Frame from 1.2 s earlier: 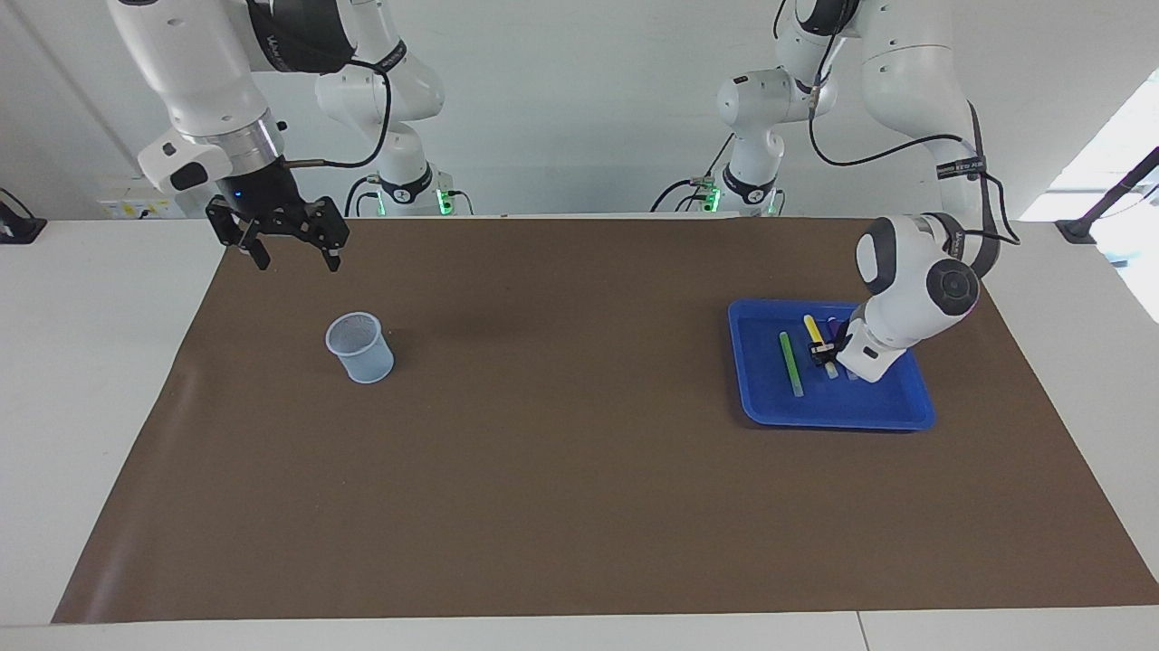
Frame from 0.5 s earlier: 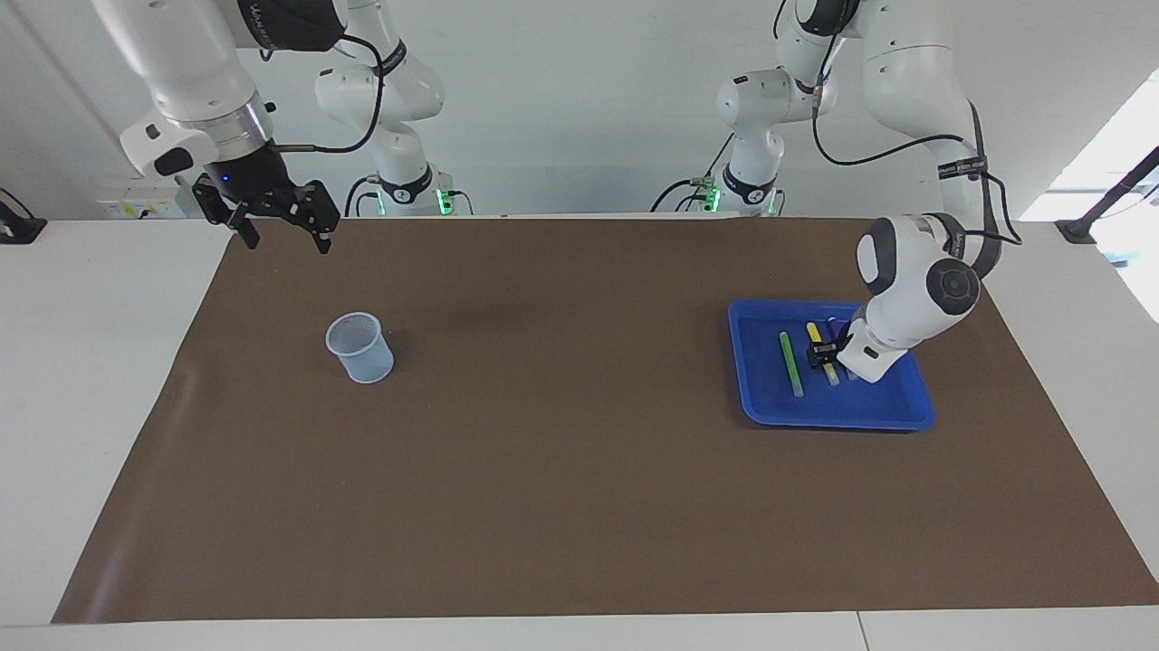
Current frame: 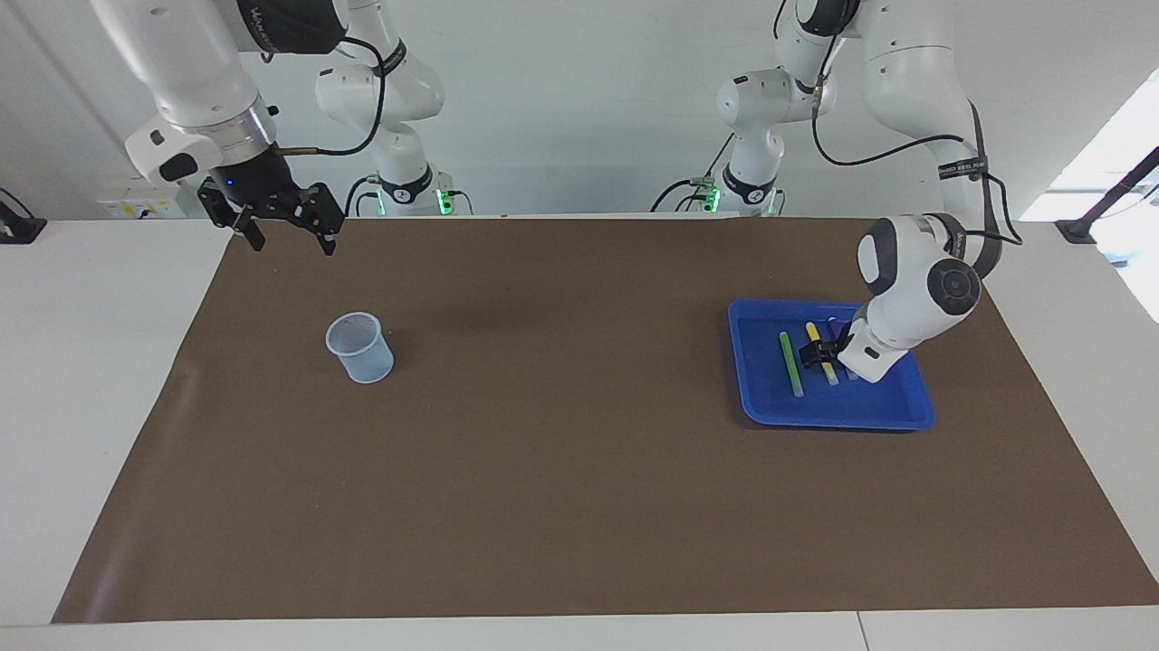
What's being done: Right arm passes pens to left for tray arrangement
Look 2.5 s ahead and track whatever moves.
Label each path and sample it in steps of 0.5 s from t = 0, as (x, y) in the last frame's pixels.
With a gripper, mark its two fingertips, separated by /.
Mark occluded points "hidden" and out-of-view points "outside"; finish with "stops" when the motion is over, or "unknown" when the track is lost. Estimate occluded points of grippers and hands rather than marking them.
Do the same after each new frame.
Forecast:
robot's left gripper: (809, 367)/(854, 362) (813, 367)/(858, 362) (846, 317)/(897, 312) (870, 237)/(925, 229) (871, 210)/(928, 204) (866, 226)/(923, 219)

